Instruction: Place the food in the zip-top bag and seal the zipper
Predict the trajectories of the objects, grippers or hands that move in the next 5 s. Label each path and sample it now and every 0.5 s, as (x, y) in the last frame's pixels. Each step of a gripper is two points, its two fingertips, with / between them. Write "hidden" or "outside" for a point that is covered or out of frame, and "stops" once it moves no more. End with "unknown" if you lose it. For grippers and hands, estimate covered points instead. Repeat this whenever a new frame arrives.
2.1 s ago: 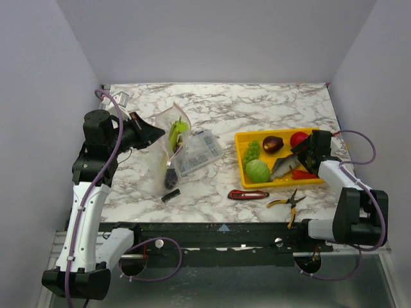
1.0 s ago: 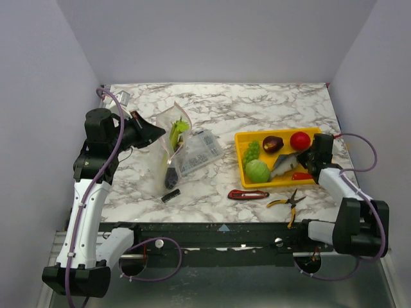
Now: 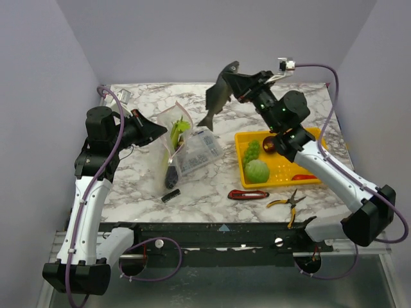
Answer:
gray toy fish: (218, 94) (179, 105) (176, 133) (164, 166) (163, 172) stops
green cabbage: (258, 171) (258, 171) (258, 171) (258, 171) (258, 171) (258, 171) (258, 171) (259, 171) (238, 131) (188, 115) (174, 123)
robot's right gripper: (226, 73)/(228, 73) (182, 89)/(185, 87) (178, 118)/(181, 116) (167, 121)/(184, 117) (201, 115)/(220, 113) (251, 140)/(275, 143) (249, 169)/(271, 173) (258, 167)/(264, 169) (235, 129)/(243, 130) (183, 108)/(187, 107) (174, 122)/(179, 120)

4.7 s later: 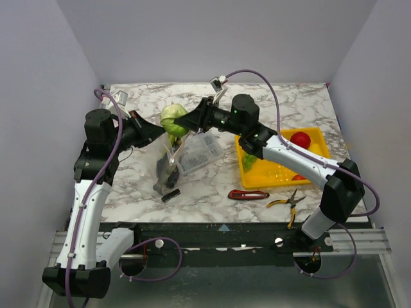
clear zip-top bag: (167, 149) (165, 149) (162, 150) (162, 151) (164, 150) (163, 150) (155, 142) (149, 145) (144, 148) (146, 148) (148, 149)
gray toy fish: (163, 172) (163, 172) (162, 173) (163, 174) (164, 175) (164, 175) (162, 167) (154, 172) (147, 177) stops
green cabbage: (175, 120) (173, 124) (171, 129) (172, 132) (166, 141) (161, 148) (149, 140) (142, 147) (136, 153) (139, 153) (142, 153)
green celery stalk: (172, 141) (169, 143) (165, 145) (165, 145) (168, 142) (169, 141) (159, 134) (152, 136) (147, 137) stops
dark purple eggplant: (172, 176) (172, 176) (171, 176) (172, 176) (174, 176) (174, 176) (170, 168) (161, 173) (154, 177) (157, 176) (159, 174)
robot's left gripper: (164, 128)/(165, 128) (164, 129)/(164, 129) (163, 128)/(164, 128) (163, 128)/(163, 128) (163, 128)/(163, 128) (163, 129)/(163, 129) (136, 126)/(137, 125) (133, 132)/(134, 132) (137, 135)/(137, 134) (136, 128)/(137, 128) (138, 129)/(139, 129)
robot's right gripper: (176, 121)/(180, 120) (175, 125)/(182, 122) (164, 131)/(172, 127) (160, 135)/(179, 128) (171, 125)/(191, 119) (181, 131)/(195, 129) (162, 125)/(162, 125) (155, 134)/(155, 134) (151, 134)/(151, 134) (148, 130)/(154, 129) (181, 117)/(198, 113)

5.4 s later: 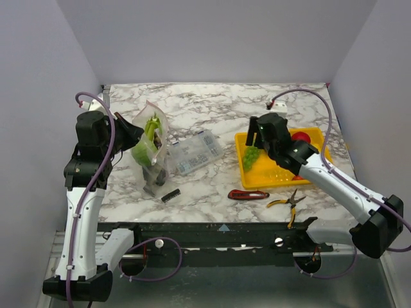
clear zip-top bag: (150, 149) (153, 150) (155, 150) (156, 150) (156, 150) (156, 150) (156, 153) stops
green grape bunch: (250, 158) (250, 158) (250, 154) (245, 138) (240, 121) (183, 109) (168, 121) (165, 133) (167, 137) stops
green celery stalk: (150, 137) (155, 138) (157, 139) (158, 139) (159, 140) (159, 140) (159, 142) (159, 144) stops
robot's left gripper: (142, 129)/(142, 129) (146, 129)/(147, 129) (148, 130)/(149, 130) stops
robot's right gripper: (249, 134)/(268, 135) (249, 149)/(266, 155) (246, 153)/(258, 159) (251, 157)/(253, 158) (252, 131)/(252, 131) (183, 113)/(183, 113) (164, 126)/(169, 122) (167, 124)/(183, 118) (179, 127)/(193, 123) (177, 133)/(185, 131) (168, 113)/(183, 109)

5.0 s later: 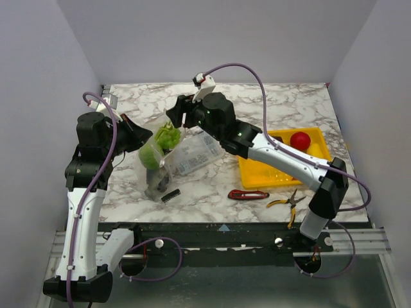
clear zip-top bag: (159, 153) (157, 151) (147, 146) (145, 151) (143, 156) (143, 157) (147, 154) (151, 151) (153, 151) stops
gray toy fish: (152, 179) (153, 178) (150, 160) (144, 172) (138, 183) (136, 188) (140, 183) (143, 180) stops
green cabbage: (151, 156) (149, 155) (139, 148) (136, 154) (133, 161) (133, 163) (136, 159) (140, 155) (141, 155) stops
green grape bunch: (168, 139) (164, 139) (148, 152) (148, 158) (148, 164) (150, 167) (154, 164) (158, 162) stops
dark red apple: (273, 144) (273, 144) (273, 144) (273, 144) (273, 144) (273, 144) (273, 144) (273, 145) (273, 145) (269, 144) (252, 134)
green celery stalk: (161, 144) (160, 143) (145, 145) (144, 146) (143, 148) (144, 148) (148, 144) (152, 142) (154, 142) stops
dark purple eggplant: (163, 181) (163, 180) hidden hidden hidden (146, 190) (149, 185) (152, 182) stops
robot's left gripper: (151, 131)/(151, 131) (147, 131)/(148, 131) (133, 137)/(134, 137) (128, 128)/(128, 127) (126, 133)/(126, 133) (130, 134)/(130, 134) (133, 131)/(134, 130) (137, 130)/(137, 130) (139, 131)/(139, 130) stops
robot's right gripper: (167, 112)/(182, 108) (165, 116)/(165, 116) (143, 125)/(143, 125) (137, 114)/(137, 114) (143, 116)/(145, 115) (162, 120)/(176, 115) (260, 122)/(281, 130) (269, 135)/(286, 146) (267, 140)/(282, 150) (269, 146)/(278, 152) (264, 138)/(275, 144)

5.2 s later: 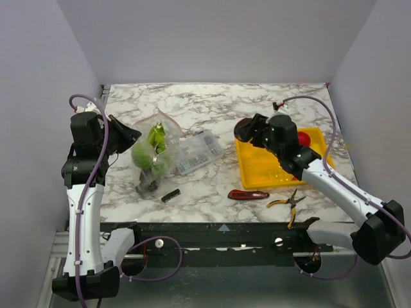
dark red apple: (245, 130) (182, 126) (170, 136) (158, 145) (162, 146) (165, 147) (172, 151) stops
orange-red carrot: (308, 177) hidden hidden hidden hidden (308, 177) (308, 177) (305, 174) (293, 166) (279, 140) (199, 120)
red tomato: (300, 141) (300, 141) (300, 141) (300, 141) hidden hidden (300, 141) (300, 144) (296, 146) (282, 155) (276, 174)
robot's left gripper: (139, 132)/(139, 132) (138, 132)/(138, 132) (139, 132)/(139, 132) (139, 132)/(140, 132) (140, 132)/(140, 132) (143, 133)/(144, 133) (155, 135)/(155, 134) (153, 133)/(153, 133) (152, 132)/(152, 132) (149, 134)/(149, 134) (148, 136)/(148, 136)
robot's right gripper: (240, 130)/(252, 133) (175, 130)/(188, 126) (153, 133)/(166, 127) (154, 139)/(173, 130) (207, 127)/(228, 125) (275, 141)/(295, 152) (296, 154)/(313, 168) (297, 166)/(311, 179) (290, 165)/(294, 168) (276, 137)/(279, 139) (189, 121)/(192, 120)

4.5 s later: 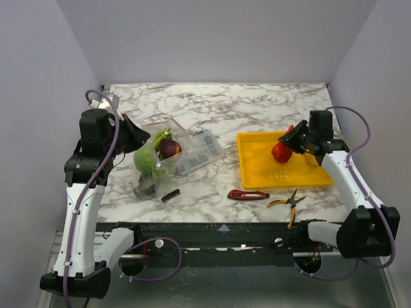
clear zip-top bag: (159, 155) (159, 157) (158, 159) (157, 160) (157, 161) (158, 163) (157, 165) stops
green grape bunch: (164, 169) (164, 171) (163, 171) (163, 171) (163, 172) (163, 173) (163, 174) (163, 175) (163, 176) stops
dark red apple: (170, 149) (170, 151) (168, 153) (167, 153) (169, 155) (170, 156) (171, 157) (171, 158) (171, 158) (173, 160) (174, 161)
orange-red carrot: (284, 141) (200, 119) (173, 131) (164, 138) (162, 136) (162, 140) (163, 151) (164, 161) (164, 164) (163, 156) (168, 158)
red tomato: (283, 153) (275, 175) stops
green celery stalk: (158, 145) (159, 146) (157, 150) (156, 150) (156, 152) (157, 153) (158, 153) stops
robot's left gripper: (149, 134)/(150, 133) (148, 136)/(148, 136) (148, 137)/(149, 137) (148, 137)/(148, 137) (148, 138)/(148, 138) (148, 139)/(148, 139) (150, 140)/(150, 140) stops
robot's right gripper: (280, 140)/(283, 143) (196, 120)/(199, 120) (163, 135)/(167, 133) (160, 136)/(164, 134) (154, 134)/(159, 132) (166, 147)/(170, 142) (174, 161)/(176, 153) (170, 166)/(180, 146) (178, 168)/(186, 151) (177, 164)/(178, 162) (184, 160)/(184, 155)

